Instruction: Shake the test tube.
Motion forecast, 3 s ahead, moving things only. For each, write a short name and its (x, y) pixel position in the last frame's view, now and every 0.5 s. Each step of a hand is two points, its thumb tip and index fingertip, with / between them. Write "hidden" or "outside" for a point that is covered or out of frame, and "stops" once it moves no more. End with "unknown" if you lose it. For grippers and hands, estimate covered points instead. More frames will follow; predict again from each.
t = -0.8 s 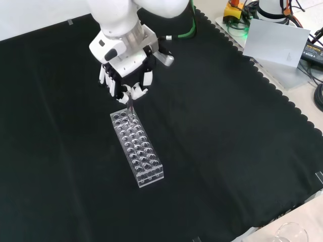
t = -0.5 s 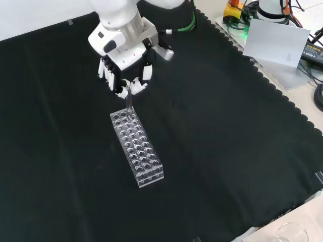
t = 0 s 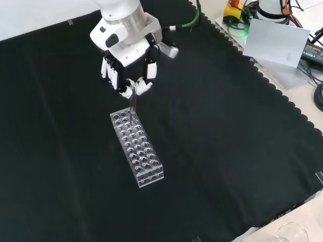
clear glass test tube: (133, 104) (143, 116) (133, 104) (123, 92) (122, 91) (127, 98) (132, 105)
white five-fingered robot hand: (137, 91)/(130, 94) (147, 99)/(140, 103) (137, 88)/(130, 91) (127, 77)/(121, 80) (126, 77)/(120, 80) (131, 84)/(125, 87) (136, 91)/(130, 95)

